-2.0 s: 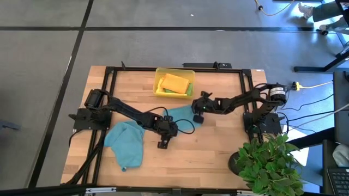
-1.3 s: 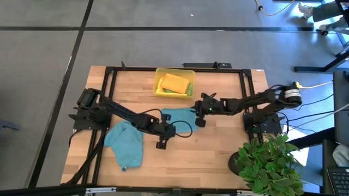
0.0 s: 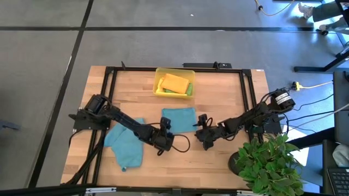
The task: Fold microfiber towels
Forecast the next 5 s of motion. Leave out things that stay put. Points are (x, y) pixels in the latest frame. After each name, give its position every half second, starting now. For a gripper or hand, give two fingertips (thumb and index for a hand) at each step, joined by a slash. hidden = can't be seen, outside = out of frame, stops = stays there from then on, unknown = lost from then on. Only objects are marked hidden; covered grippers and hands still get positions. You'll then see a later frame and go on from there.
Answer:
folded blue microfiber towel: (179, 120) (179, 119) (180, 119) (181, 119) (181, 119) (181, 120) (179, 119) (177, 108) (177, 87) (177, 78) (177, 71)
robot's left gripper: (169, 125)/(167, 133) (167, 125)/(166, 128) (167, 127)/(167, 127) (169, 127)/(169, 127) (170, 128)/(170, 128) (170, 128)/(170, 128) (168, 127)/(168, 127) (163, 107)/(163, 107) (164, 71)/(164, 71) (164, 65)/(164, 65) (164, 57)/(164, 57)
robot's right gripper: (195, 135)/(193, 126) (195, 135)/(193, 126) (194, 134)/(192, 125) (194, 134)/(192, 126) (193, 131)/(192, 123) (195, 128)/(194, 122) (192, 128)/(192, 128) (190, 109)/(190, 108) (191, 77)/(191, 77) (192, 70)/(192, 70) (192, 64)/(192, 63)

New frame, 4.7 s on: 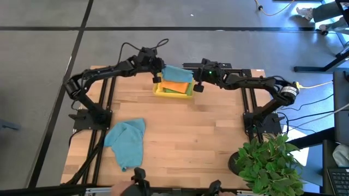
folded blue microfiber towel: (177, 74) (176, 69) (176, 72) (176, 79) (175, 83) stops
blue microfiber towel with tag: (127, 143) (127, 143) (127, 143) (127, 143) (127, 143) (127, 143) (127, 143) (127, 143) (127, 143) (142, 132) (151, 130)
hand on the left: (134, 188)/(131, 182) (134, 186)/(131, 179) (133, 188)/(124, 183) outside outside outside outside outside outside outside outside
robot's left gripper: (165, 66)/(165, 66) (163, 54)/(163, 54) (162, 69)/(162, 69) (162, 83)/(162, 83) (162, 83)/(161, 87) (157, 88)/(156, 92) (147, 114)/(147, 118) (138, 115)/(138, 119) (141, 119)/(141, 123) (151, 115)/(151, 115) (166, 113)/(166, 113)
robot's right gripper: (192, 72)/(192, 72) (192, 59)/(192, 59) (189, 72)/(189, 72) (188, 87)/(188, 87) (189, 93)/(189, 86) (190, 93)/(190, 86) (189, 112)/(187, 106) (190, 123)/(187, 117) (189, 122)/(186, 116) (188, 123)/(185, 117) (186, 123)/(185, 117)

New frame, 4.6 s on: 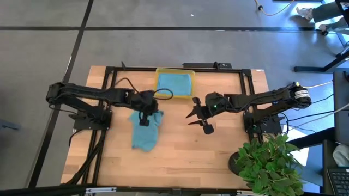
blue microfiber towel with tag: (146, 130) (153, 130) (160, 131) (167, 132) (167, 132) (167, 132) (167, 131) stops
robot's left gripper: (157, 113)/(157, 113) (166, 115)/(166, 115) (168, 118)/(168, 118) (166, 122)/(166, 122) (158, 123)/(158, 123) (163, 123)/(163, 126) (164, 110)/(164, 116) (174, 120)/(173, 126) (174, 119)/(173, 124) (171, 112)/(170, 116) (172, 113)/(171, 117)
robot's right gripper: (188, 124)/(186, 118) (185, 120)/(184, 114) (177, 123)/(177, 115) (170, 122)/(171, 115) (173, 124)/(173, 123) (174, 119)/(174, 119) (175, 116)/(175, 116) stops

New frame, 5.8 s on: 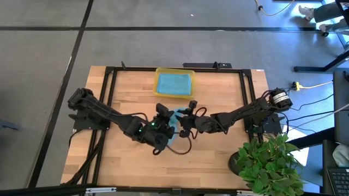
blue microfiber towel with tag: (170, 127) (169, 126) (167, 130) (167, 131) (167, 132) (167, 131) (168, 123) (175, 114) (183, 109) (187, 107) (182, 102)
robot's left gripper: (173, 112)/(173, 112) (169, 113)/(169, 113) (168, 116)/(168, 116) (168, 118)/(168, 118) (168, 119)/(168, 119) (168, 118)/(168, 118) (163, 111)/(163, 111) (157, 107)/(157, 108) (163, 105)/(163, 107) (167, 102)/(167, 102) (157, 92)/(157, 92)
robot's right gripper: (173, 116)/(174, 112) (181, 113)/(183, 107) (186, 118)/(186, 111) (179, 123)/(177, 117) (177, 127)/(176, 121) (178, 127)/(178, 126) (186, 113)/(186, 113) (199, 101)/(199, 101) (201, 99)/(201, 99) (204, 96)/(204, 96) (207, 92)/(207, 92)

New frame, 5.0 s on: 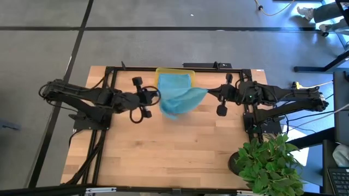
blue microfiber towel with tag: (182, 102) (181, 109) (178, 141) (174, 137) (171, 131) (171, 130) (172, 129) (169, 134) (163, 145) stops
robot's left gripper: (157, 92)/(157, 92) (159, 110)/(159, 110) (150, 137)/(150, 137) (146, 120)/(146, 120) (146, 112)/(146, 112) (147, 109)/(148, 112) (156, 133)/(156, 137) (155, 148)/(154, 151) (153, 157)/(151, 161) (153, 136)/(153, 140) (153, 130)/(153, 133)
robot's right gripper: (207, 92)/(207, 92) (205, 96)/(205, 96) (209, 132)/(209, 132) (203, 116)/(203, 116) (196, 111)/(196, 111) (195, 109)/(196, 107) (188, 121)/(189, 117) (185, 126)/(185, 124) (183, 124)/(183, 122) (179, 120)/(179, 118) (178, 141)/(177, 139)

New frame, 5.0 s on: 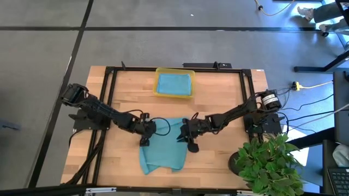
blue microfiber towel with tag: (162, 144) (161, 139) (162, 134) (163, 134) (168, 140) (170, 139) (170, 139) (168, 139) (166, 138) stops
robot's left gripper: (153, 130)/(153, 133) (150, 117)/(151, 120) (149, 102)/(150, 105) (143, 94)/(144, 97) (142, 100)/(143, 103) (158, 134)/(157, 138) (155, 153)/(154, 154) (155, 155)/(155, 155) (147, 171)/(147, 171) (149, 172)/(148, 172) (145, 166)/(144, 166)
robot's right gripper: (178, 141)/(177, 139) (179, 147)/(178, 144) (179, 147)/(178, 145) (183, 151)/(183, 149) (187, 156)/(187, 156) (186, 146)/(185, 146) (185, 130)/(185, 129) (183, 125)/(183, 124) (185, 114)/(186, 114) (186, 111)/(187, 111) (184, 135)/(183, 131)

